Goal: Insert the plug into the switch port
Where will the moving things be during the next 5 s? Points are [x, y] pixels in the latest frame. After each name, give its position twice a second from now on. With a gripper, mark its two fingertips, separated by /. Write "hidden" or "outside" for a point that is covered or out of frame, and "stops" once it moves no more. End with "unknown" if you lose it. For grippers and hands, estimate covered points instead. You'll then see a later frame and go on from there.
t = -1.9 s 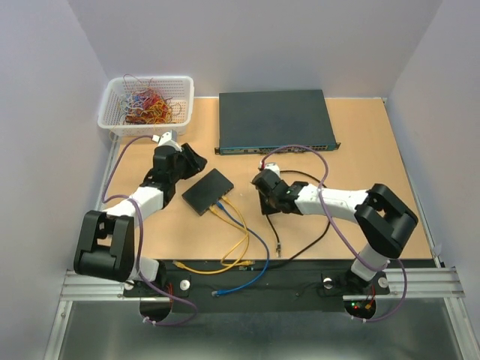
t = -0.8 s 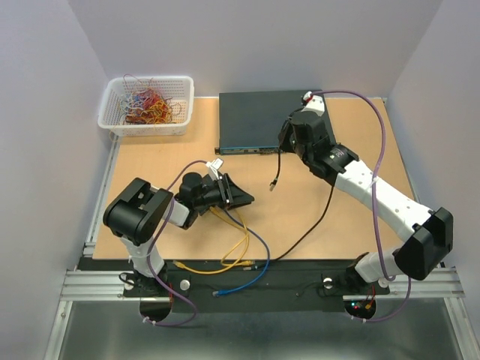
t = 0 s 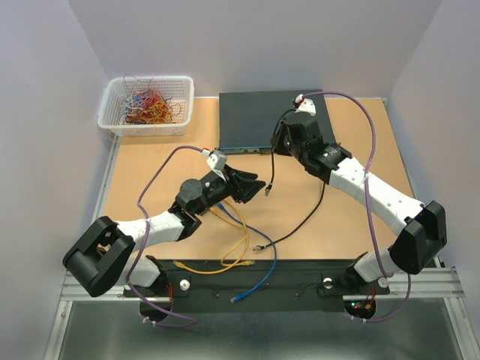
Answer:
black network cable: [325, 176] [325, 176] [324, 176] [324, 176] [327, 181] [335, 189] [330, 192] [316, 192] [320, 199] [325, 220] [325, 229]
robot's left gripper: [257, 175]/[265, 182] [261, 181]/[269, 187] [264, 187]/[270, 192] [269, 189]/[270, 189] [268, 192]/[270, 193] [265, 211]/[266, 213] [259, 207]/[260, 208] [252, 201]/[253, 202] [244, 205]/[245, 206] [235, 202]/[236, 203] [238, 199]/[239, 200]
robot's right gripper: [274, 138]/[274, 138] [273, 139]/[273, 139] [273, 139]/[273, 139] [274, 138]/[274, 138] [270, 152]/[284, 145] [258, 190]/[260, 179] [255, 205]/[255, 200] [250, 205]/[250, 197] [243, 198]/[244, 186] [245, 208]/[245, 199] [247, 206]/[245, 201]

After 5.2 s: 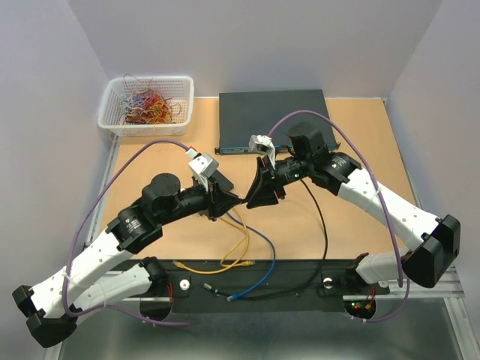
black network cable: [325, 227] [330, 238] [331, 240] [331, 240] [330, 239] [327, 233] [321, 213] [343, 197] [340, 197] [338, 196] [336, 195]
robot's left gripper: [239, 198]/[240, 199] [239, 200]/[239, 200] [232, 196]/[234, 198] [220, 190]/[224, 192] [219, 191]/[222, 193] [219, 191]/[222, 193] [223, 190]/[226, 191] [252, 189]/[258, 193] [257, 194]/[266, 202] [264, 203]/[271, 210] [265, 209]/[271, 214]
robot's right gripper: [246, 207]/[245, 202] [241, 204]/[241, 197] [235, 201]/[241, 192] [257, 225]/[268, 221] [252, 222]/[264, 219] [249, 217]/[252, 217] [254, 210]/[254, 210] [289, 156]/[289, 156] stops

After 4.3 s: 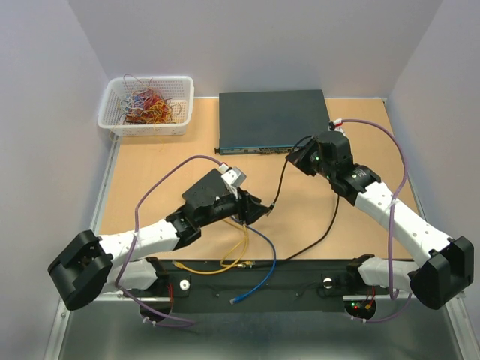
black network cable: [338, 196] [337, 195] [336, 194] [335, 195] [334, 202] [335, 205] [336, 207] [335, 209] [336, 212] [337, 214] [348, 220]
robot's left gripper: [261, 200]/[269, 208] [265, 207]/[271, 214] [269, 213]/[270, 214] [263, 212]/[264, 213] [253, 225]/[254, 226] [242, 237]/[244, 239] [236, 234]/[237, 235] [232, 226]/[234, 228] [231, 224]/[233, 225] [229, 221]/[231, 223] [222, 207]/[235, 215]
robot's right gripper: [289, 156]/[289, 156] [288, 155]/[288, 155] [288, 155]/[288, 155] [273, 155]/[289, 154] [273, 199]/[271, 181] [257, 218]/[251, 202] [244, 214]/[243, 204] [242, 224]/[239, 214] [238, 223]/[237, 219] [237, 222]/[236, 220] [236, 214]/[236, 213]

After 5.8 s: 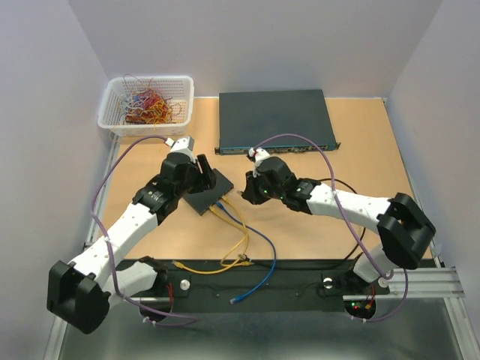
blue network cable: [275, 249] [275, 249] [276, 249] [283, 247] [286, 247] stops
robot's left gripper: [202, 179]/[217, 176] [187, 172]/[197, 164] [191, 184]/[200, 176] [196, 187]/[204, 179] [198, 185]/[207, 178] [201, 182]/[210, 177] [202, 181]/[211, 176] stops
robot's right gripper: [243, 195]/[244, 195] [243, 198]/[245, 197] [242, 197]/[243, 196] [239, 196]/[240, 195] stops

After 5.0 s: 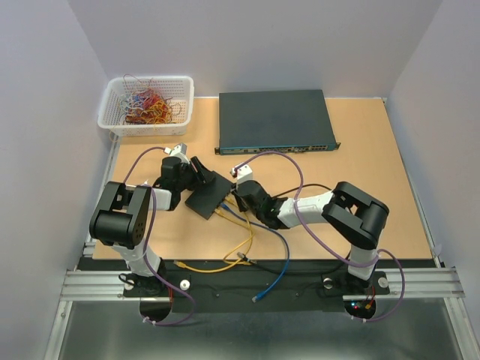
black network cable: [355, 229] [353, 229] [353, 229] [352, 229] [352, 229] [349, 227] [346, 226] [341, 223] [339, 220] [336, 217] [335, 216]
small black network switch: [210, 195] [210, 195] [209, 195] [209, 195] [208, 196] [207, 194] [204, 190] [199, 186] [195, 185] [192, 184] [191, 184]
blue network cable: [287, 245] [287, 245] [287, 244] [287, 244] [288, 243] [287, 242] [284, 239] [280, 234] [277, 230] [274, 225] [274, 224]
yellow network cable: [246, 241] [246, 241] [246, 241] [246, 242] [246, 243] [244, 241] [241, 238] [235, 234] [232, 233] [229, 231] [229, 231]
yellow network cable: [246, 254] [246, 254] [246, 255] [246, 255] [246, 256] [245, 254] [244, 252] [239, 249] [237, 247] stops
robot's left gripper: [205, 178]/[214, 175] [206, 178]/[215, 174] [210, 175]/[219, 173] [213, 174]/[222, 172] [214, 173]/[223, 171] [211, 170]/[220, 169] [210, 167]/[220, 166] [195, 163]/[206, 161] [188, 162]/[199, 158] [190, 161]/[202, 157] [182, 161]/[195, 156]
robot's right gripper: [236, 194]/[238, 193] [232, 196]/[234, 195] [232, 199]/[233, 197] [232, 199]/[233, 198] [232, 198]/[233, 197] [229, 193]/[230, 191] [227, 192]/[228, 190] [215, 184]/[217, 183] [210, 181]/[212, 179] [209, 179]/[212, 175] [211, 168]/[217, 163]

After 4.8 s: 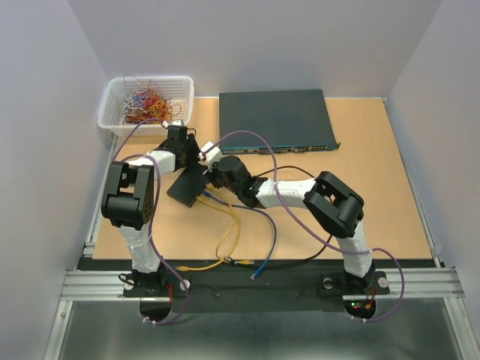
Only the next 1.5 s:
robot's left gripper: [187, 162]/[199, 157] [170, 140]/[185, 133] [176, 140]/[192, 136] [169, 163]/[186, 162]
robot's right gripper: [207, 170]/[212, 165] [215, 171]/[236, 156] [252, 186]/[273, 172] [273, 203]/[293, 191]

